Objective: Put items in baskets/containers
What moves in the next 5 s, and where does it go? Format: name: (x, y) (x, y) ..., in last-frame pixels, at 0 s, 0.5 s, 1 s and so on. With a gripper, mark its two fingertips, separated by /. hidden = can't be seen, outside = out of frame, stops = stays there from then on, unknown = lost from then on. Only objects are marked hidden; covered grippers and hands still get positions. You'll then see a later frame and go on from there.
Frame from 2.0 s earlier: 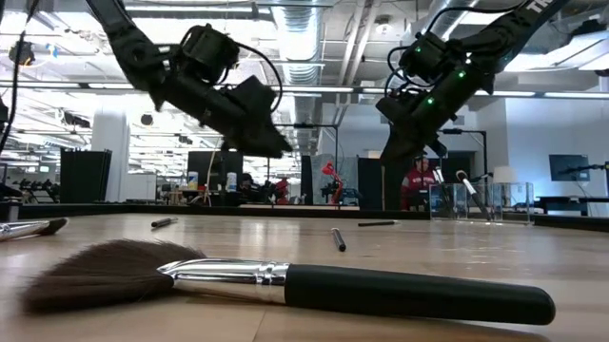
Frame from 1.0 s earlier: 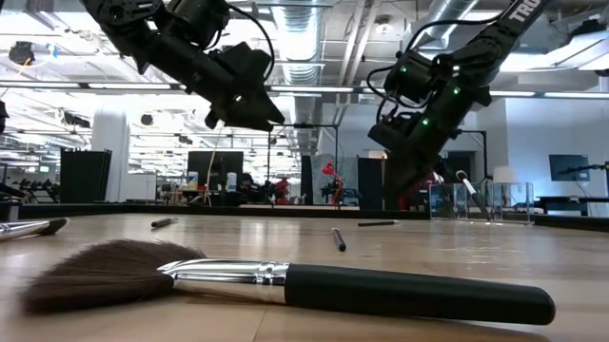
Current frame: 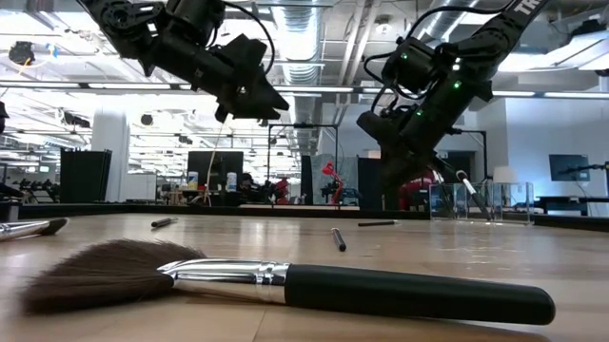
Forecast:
robot's left gripper: (280, 115)/(288, 107) (262, 120)/(271, 111) (256, 128)/(266, 120) (255, 130)/(264, 123) (213, 173)/(226, 168) (200, 177)/(216, 170) (229, 138)/(242, 130) (225, 143)/(238, 141) (177, 169)/(199, 169) (151, 196)/(175, 198) (160, 210)/(180, 210)
robot's right gripper: (374, 191)/(379, 193) (370, 188)/(375, 190) (349, 165)/(352, 167) (344, 161)/(346, 162) (348, 167)/(350, 168) (366, 185)/(368, 185) (367, 184)/(368, 185) (361, 177)/(363, 178) (390, 197)/(391, 197) (405, 197)/(405, 197) (408, 196)/(407, 197)

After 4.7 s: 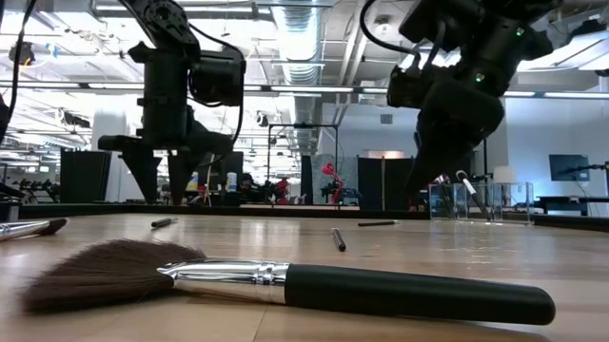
thin black makeup brush: (165, 222) (158, 223) (152, 223) (147, 222) (168, 199) (231, 147) (281, 95) (276, 56) (294, 57) (311, 63) (313, 60)
robot's left gripper: (152, 203)/(174, 204) (152, 216)/(171, 216) (141, 226)/(155, 227) (150, 227)/(154, 227) (159, 222)/(161, 222) (260, 142)/(261, 141) (296, 78)/(297, 76) (281, 45)/(281, 43) (293, 40)/(292, 37) (318, 45)/(317, 43) (318, 43)/(317, 41)
robot's right gripper: (410, 196)/(409, 197) (405, 196)/(405, 197) (401, 194)/(401, 194) (401, 194)/(401, 194) (400, 194)/(400, 194) (380, 176)/(380, 176) (397, 70)/(396, 71) outside outside outside/(325, 16) (330, 4)/(322, 29)

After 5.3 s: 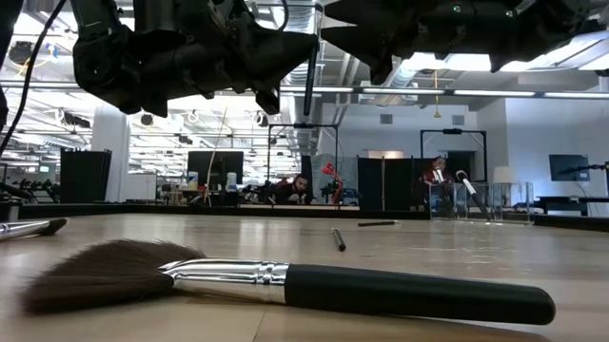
thin black makeup brush: (313, 60) (316, 56) (319, 54) (323, 55) (322, 57) (319, 63) (318, 66) (321, 74) (330, 114) (374, 124) (420, 140)
robot's left gripper: (318, 43)/(317, 41) (319, 44)/(318, 42) (326, 31)/(325, 28) (328, 38)/(327, 35) (325, 52)/(324, 49) (323, 49)/(322, 47) (323, 48)/(322, 46) (324, 55)/(323, 49) (316, 85)/(314, 70) (272, 94)/(275, 77) (270, 106)/(275, 92)
robot's right gripper: (326, 14)/(321, 33) (325, 14)/(322, 31) (320, 11)/(316, 34) (306, 23)/(304, 41) (314, 6)/(310, 26) (320, 14)/(316, 32) (318, 25)/(317, 26) (317, 28)/(317, 28) (319, 74)/(319, 75) (362, 96)/(362, 96) (420, 121)/(420, 121)

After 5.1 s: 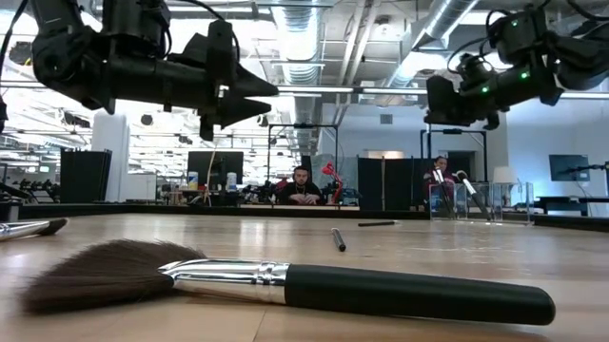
thin black makeup brush: (429, 144) (439, 161) (446, 180) (446, 189) (445, 195) stops
robot's left gripper: (272, 107)/(279, 92) (277, 106)/(283, 92) (277, 106)/(284, 91) (277, 107)/(284, 93) (277, 110)/(284, 95) (295, 113)/(303, 100) (286, 99)/(294, 86) (264, 83)/(271, 70) stops
robot's right gripper: (424, 121)/(424, 121) (440, 129)/(440, 130) (438, 160)/(439, 160) (436, 172)/(441, 173) (425, 138)/(437, 142) (407, 148)/(416, 154) (385, 184)/(398, 190) (378, 204)/(397, 208) (388, 220)/(405, 221) (388, 220)/(403, 221) (382, 219)/(397, 221)

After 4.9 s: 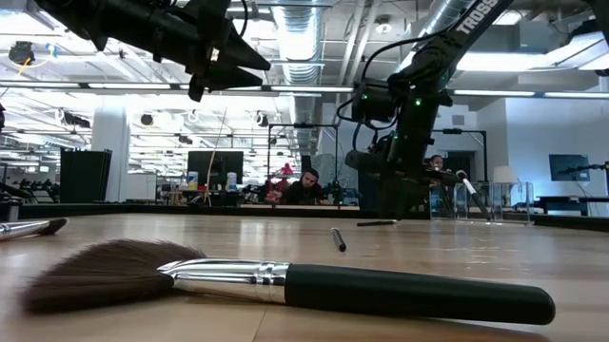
thin black makeup brush: (378, 223) (389, 224) (400, 224) (409, 222) (415, 217) (417, 155) (431, 142) (434, 141) (434, 148) (437, 171) (440, 186)
robot's right gripper: (382, 219)/(397, 221) (382, 228)/(396, 230) (389, 227)/(399, 228) (400, 231)/(400, 231) (410, 231)/(410, 231) (403, 152)/(403, 152) (419, 124)/(419, 124) (434, 126)/(434, 126) (424, 132)/(424, 132) (431, 156)/(432, 156) (434, 170)/(436, 170)

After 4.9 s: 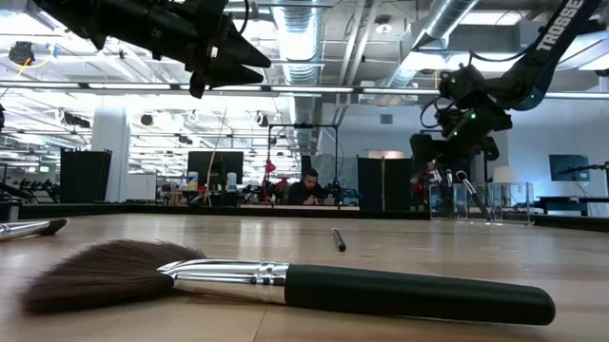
robot's left gripper: (264, 78)/(270, 65) (264, 77)/(270, 63) (264, 76)/(270, 63) (264, 76)/(270, 63) (262, 76)/(269, 59) (274, 112)/(288, 100) (133, 144)/(150, 139) (19, 165)/(39, 169) (9, 208)/(35, 211) outside/(9, 239) outside
robot's right gripper: (434, 168)/(436, 168) (435, 170)/(440, 170) (427, 137)/(433, 138) (416, 145)/(420, 148) (404, 128)/(406, 130) (400, 111)/(401, 115) (400, 101)/(400, 105) (407, 91)/(406, 96) (430, 70)/(426, 79) (443, 61)/(437, 71) (438, 64)/(433, 73)

